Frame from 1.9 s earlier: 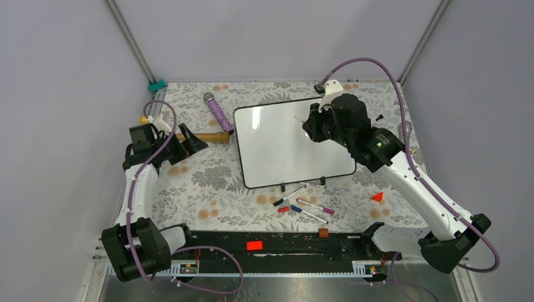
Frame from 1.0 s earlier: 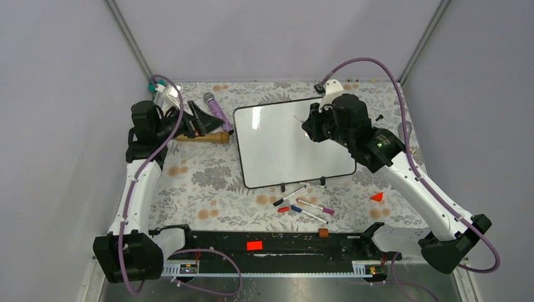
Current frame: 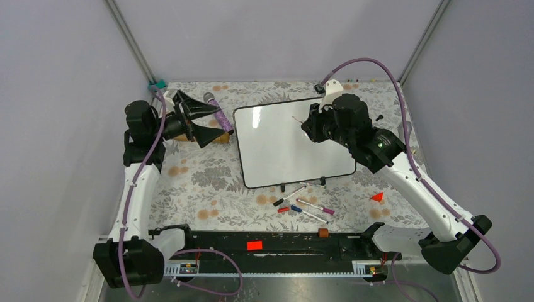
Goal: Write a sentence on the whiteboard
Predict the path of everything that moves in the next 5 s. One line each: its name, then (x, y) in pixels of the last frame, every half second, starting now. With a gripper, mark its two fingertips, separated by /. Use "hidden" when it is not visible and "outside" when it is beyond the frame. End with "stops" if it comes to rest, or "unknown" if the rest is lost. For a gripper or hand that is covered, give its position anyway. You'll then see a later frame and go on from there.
red-tipped marker: (306, 124) (306, 124) (306, 119) (306, 117) (306, 117) (306, 117) (303, 119) (300, 120) (296, 120) (293, 120) (290, 118)
robot's left gripper: (224, 130)/(220, 108) (232, 138)/(232, 116) (225, 122)/(214, 103) (223, 124)/(209, 104) (209, 117)/(218, 100) (171, 162)/(189, 143) (208, 145)/(229, 134) (222, 135)/(240, 129) (233, 130)/(247, 128) (234, 130)/(248, 128) (236, 125)/(248, 122)
robot's right gripper: (303, 125)/(305, 124) (303, 125)/(305, 124) (303, 119)/(305, 119) (303, 118)/(305, 117) (303, 116)/(305, 116) (304, 116)/(306, 115) (301, 118)/(303, 118) (298, 122)/(300, 121) (294, 122)/(296, 121) (290, 120)/(292, 119) (288, 119)/(289, 118)

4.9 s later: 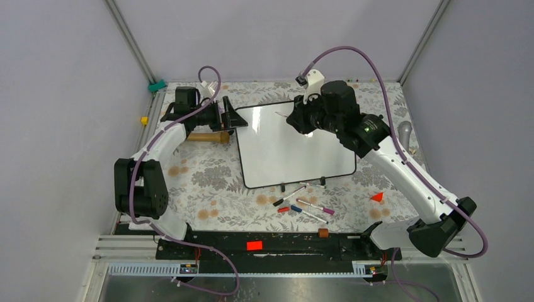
robot's left gripper: (235, 126)/(247, 123) (238, 128)/(248, 126) (239, 130)/(248, 129) (240, 140)/(250, 140) (239, 148)/(249, 148) (240, 155)/(251, 154) (242, 157)/(252, 157) (243, 157)/(249, 157) (243, 158)/(248, 158) (246, 154)/(250, 154) (252, 150)/(252, 150)

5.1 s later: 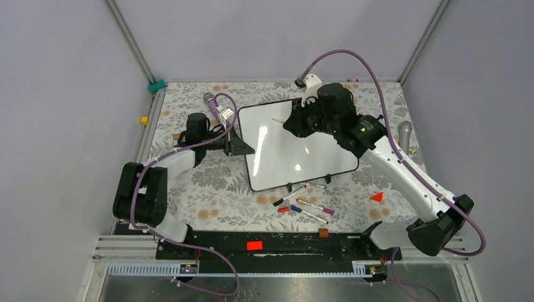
red-tipped marker: (287, 123) (287, 124) (290, 126) (290, 126) (290, 127) (290, 130) (291, 129) (293, 128) (295, 128) (290, 130) (280, 133)
robot's right gripper: (284, 125)/(286, 124) (285, 125)/(287, 124) (287, 127)/(288, 126) (286, 127)/(288, 126) (287, 127)/(288, 126) (288, 131)/(290, 130) (289, 130)/(291, 129) (290, 130)/(292, 129) (292, 128)/(294, 127) (290, 131)/(292, 130) (276, 133)/(278, 133)

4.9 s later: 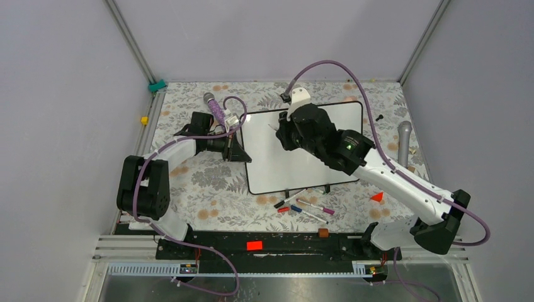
red-tipped marker: (281, 133) (266, 126) (260, 127) (258, 125) (258, 127) (258, 129) (259, 134) (259, 139) (259, 135) (259, 127) (260, 125)
robot's right gripper: (278, 133)/(280, 132) (263, 127)/(265, 126) (256, 128)/(258, 127) (256, 127)/(258, 126) (256, 127)/(258, 126) (255, 130)/(257, 129) (257, 137)/(259, 137) (257, 142)/(259, 141) (257, 135)/(259, 134) (256, 127)/(258, 127) (257, 126)/(259, 126)

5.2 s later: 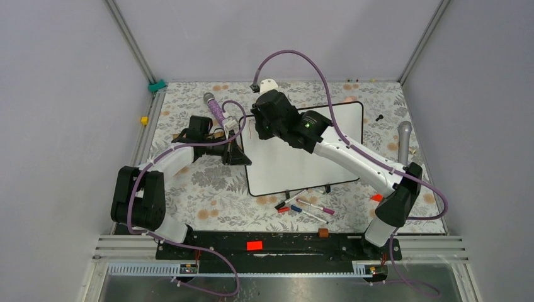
red-tipped marker: (260, 125) (264, 129) (263, 132) (262, 133) (262, 134) (267, 139) (270, 134) (270, 126) (270, 125) (272, 127) (274, 129)
robot's right gripper: (258, 127)/(260, 126) (262, 130)/(264, 130) (261, 134)/(263, 133) (259, 136)/(261, 135) (260, 137)/(262, 137) (264, 141)/(266, 141) (272, 130)/(274, 130) (267, 125)/(269, 124) (268, 125)/(270, 125) (267, 127)/(269, 126) (271, 130)/(273, 129)

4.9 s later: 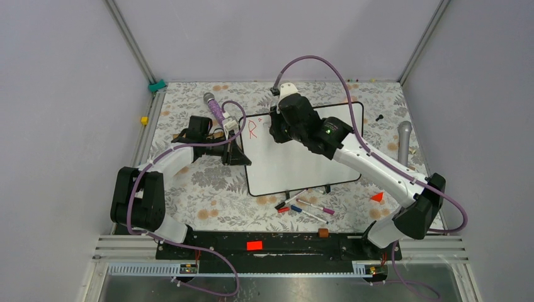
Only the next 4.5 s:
red-tipped marker: (275, 129) (272, 129) (272, 133) (275, 138) (280, 135) (284, 129) (281, 128) (282, 130) (283, 133) (284, 136)
robot's right gripper: (272, 130)/(274, 129) (268, 130)/(270, 129) (269, 132)/(271, 132) (271, 140)/(273, 139) (277, 132)/(279, 132) (280, 129)/(282, 129) (278, 128)/(280, 128) (277, 132)/(279, 132) (281, 135)/(283, 134) (282, 137)/(284, 137)

